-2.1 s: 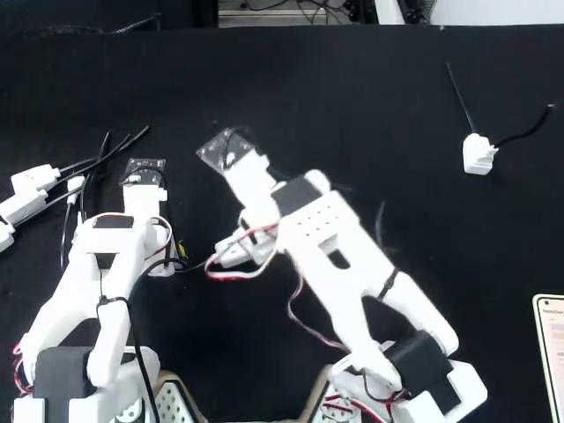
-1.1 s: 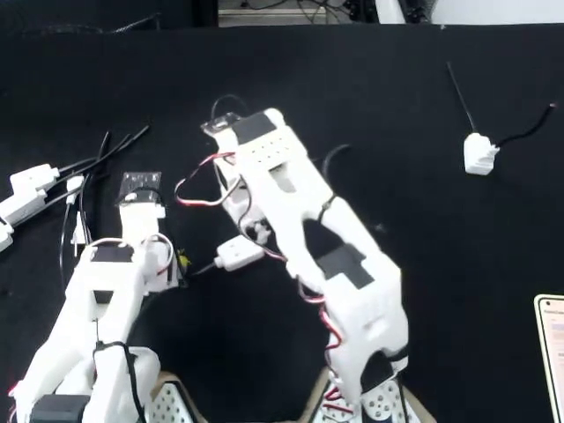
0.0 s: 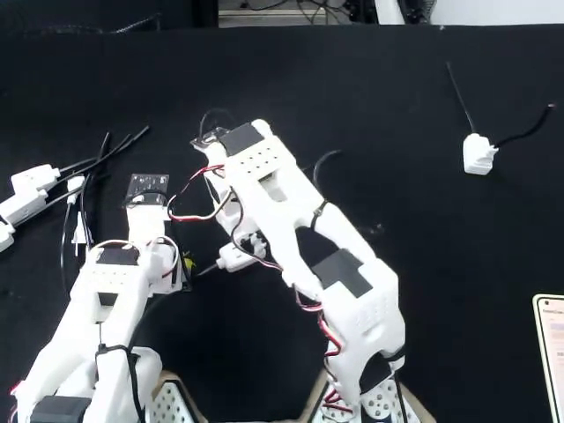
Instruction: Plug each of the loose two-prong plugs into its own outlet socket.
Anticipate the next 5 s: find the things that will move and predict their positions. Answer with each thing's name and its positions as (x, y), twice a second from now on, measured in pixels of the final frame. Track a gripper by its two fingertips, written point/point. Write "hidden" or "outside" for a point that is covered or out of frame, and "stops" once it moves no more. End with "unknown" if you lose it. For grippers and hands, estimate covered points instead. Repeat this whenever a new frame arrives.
white outlet socket with black cord: (241, 254) (243, 254) (246, 255) (248, 254) (247, 255) (241, 255) (242, 268) (241, 266) (246, 264) stops
white two-prong plug with black cord: (262, 244) (267, 241) (268, 241) (272, 237) (271, 239) (264, 240) (275, 263) (274, 263) (271, 258) (291, 260) (291, 248)
right gripper: (261, 249)/(271, 237) (266, 246)/(276, 234) (267, 246)/(277, 234) (271, 243)/(280, 231) (270, 245)/(279, 233) (265, 246)/(272, 232) (275, 269)/(281, 255) (274, 268)/(280, 254) (272, 264)/(278, 250) (290, 265)/(297, 251) (290, 254)/(298, 241)

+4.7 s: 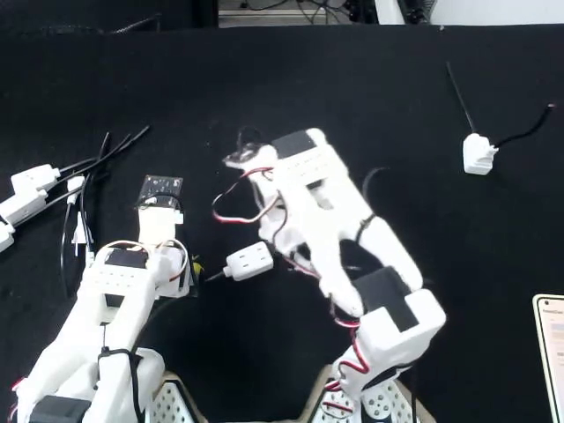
white two-prong plug with black cord: (304, 262) (283, 239) (288, 240) (293, 241) (299, 241) (296, 238) (297, 240) (297, 235) (295, 230) hidden hidden
left gripper: (162, 262)/(202, 267) (162, 262)/(202, 267) (162, 262)/(202, 267) (162, 262)/(202, 267) (162, 262)/(202, 267) (162, 262)/(202, 267) (162, 262)/(202, 267) (162, 262)/(202, 267) (162, 262)/(202, 267) (159, 257)/(200, 261) (155, 248)/(196, 251)
right gripper: (303, 267)/(309, 253) (281, 245)/(290, 233) (286, 246)/(295, 234) (291, 247)/(301, 235) (296, 248)/(306, 236) (293, 244)/(303, 233) (294, 247)/(305, 235) (294, 242)/(305, 231) (293, 237)/(303, 226) (259, 245)/(270, 233) (239, 252)/(249, 240)

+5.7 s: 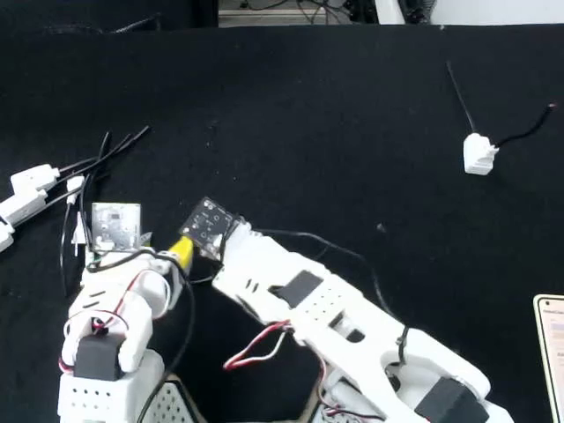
white two-prong plug with black cord: hidden hidden hidden hidden hidden hidden (277, 234) (267, 242) (260, 248) (263, 247) (266, 247)
left gripper: (148, 234)/(189, 235) (150, 232)/(191, 234) (151, 231)/(192, 233) (152, 230)/(193, 232) (137, 231)/(179, 230) (130, 235)/(172, 231) stops
right gripper: (217, 262)/(226, 249) (218, 264)/(227, 252) (219, 266)/(228, 254) (220, 269)/(229, 256) (240, 252)/(250, 240) (267, 237)/(276, 225) (272, 236)/(283, 226) (261, 243)/(274, 234) (255, 248)/(267, 239) (258, 248)/(270, 238) (260, 248)/(272, 238)

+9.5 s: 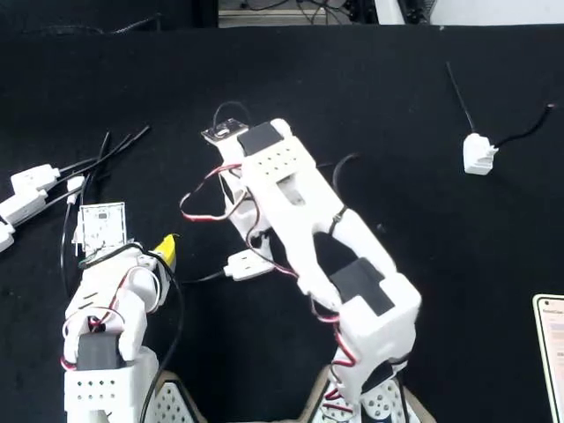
white two-prong plug with black cord: (265, 245) (269, 256) (272, 261) (274, 263) (271, 258) (270, 254) (269, 251) (268, 249) (267, 252) stops
right gripper: (259, 247)/(271, 237) (263, 255)/(275, 245) (265, 260)/(277, 250) (266, 263)/(279, 253) (264, 258)/(276, 248) (263, 255)/(275, 245) (262, 252)/(274, 242) (260, 250)/(273, 240) (257, 253)/(273, 241) (255, 256)/(272, 242) (248, 254)/(268, 236)

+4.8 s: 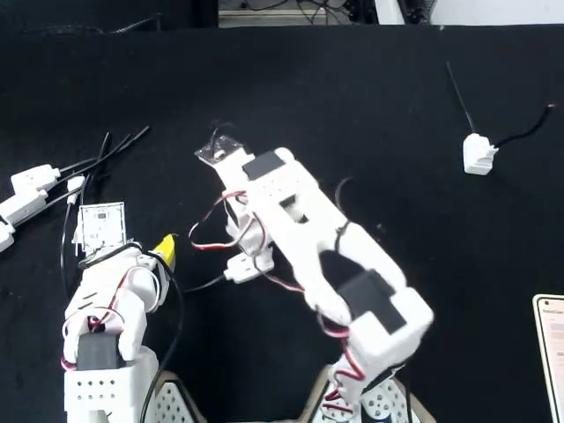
white outlet socket with black cord: (248, 266) (248, 265) (248, 266) (248, 270) (323, 227) (417, 172) (439, 156) (445, 153) (445, 152) (440, 154) (435, 155)
white two-prong plug with black cord: (265, 256) (265, 251) hidden hidden hidden (434, 180) (436, 172) (443, 172) (441, 172) (434, 173) (426, 174)
left gripper: (130, 238)/(172, 234) (122, 239)/(165, 234) (83, 244)/(123, 231) (73, 246)/(113, 230) (76, 244)/(116, 229) (80, 241)/(121, 227) stops
right gripper: (253, 258)/(272, 242) (241, 248)/(262, 225) (244, 270)/(252, 240) (249, 282)/(252, 257) (321, 235)/(332, 222) (409, 174)/(433, 174) (430, 156)/(457, 159) (436, 153)/(463, 158) (439, 138)/(469, 144) (441, 115)/(474, 121) (443, 91)/(479, 97)

